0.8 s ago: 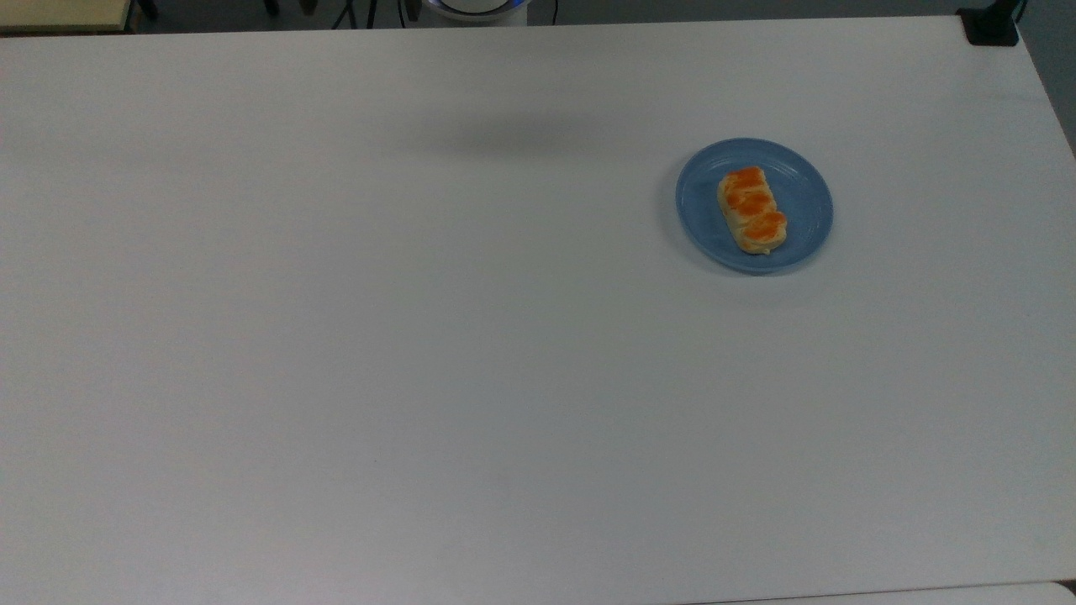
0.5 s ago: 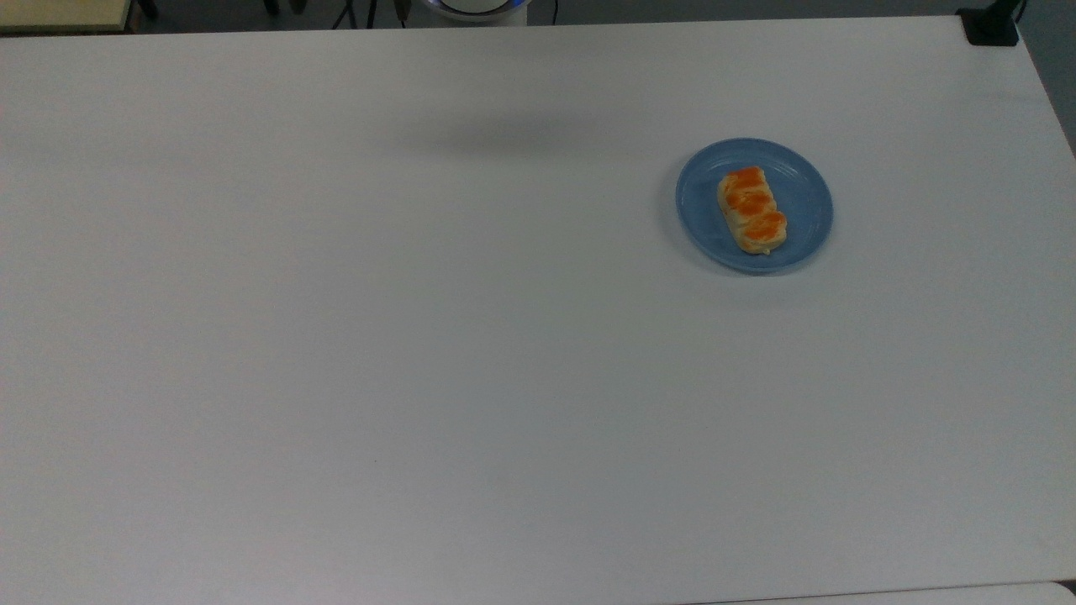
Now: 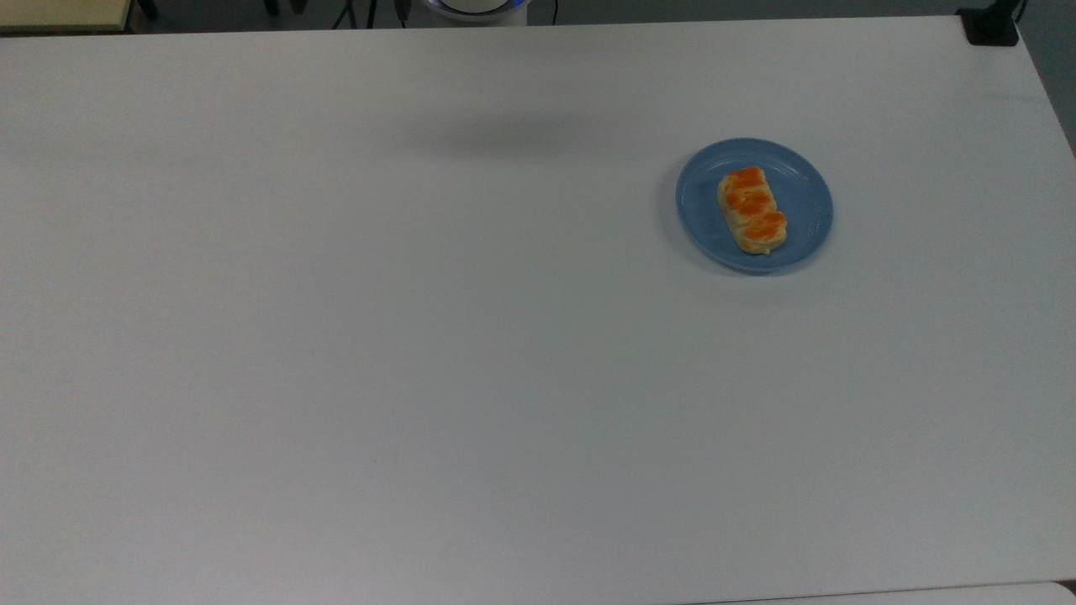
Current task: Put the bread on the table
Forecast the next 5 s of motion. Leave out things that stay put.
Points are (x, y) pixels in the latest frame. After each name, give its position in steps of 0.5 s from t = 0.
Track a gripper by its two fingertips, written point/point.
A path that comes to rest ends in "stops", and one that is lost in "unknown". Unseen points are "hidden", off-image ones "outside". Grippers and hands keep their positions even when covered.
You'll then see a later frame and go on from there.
golden bread roll: (751, 210) (751, 210) (751, 210) (751, 210) (751, 210) (752, 211) (741, 215) (667, 234) (540, 271) (493, 287) (489, 289)
gripper: (311, 14)/(405, 19) (374, 32)/(469, 32) (544, 83)/(631, 73) (649, 148)/(724, 135) (709, 179)/(777, 168) (729, 197)/(792, 189) (746, 204)/(768, 201) (664, 218)/(690, 216) (500, 263)/(527, 262) (479, 276)/(508, 275) (417, 216)/(497, 223)

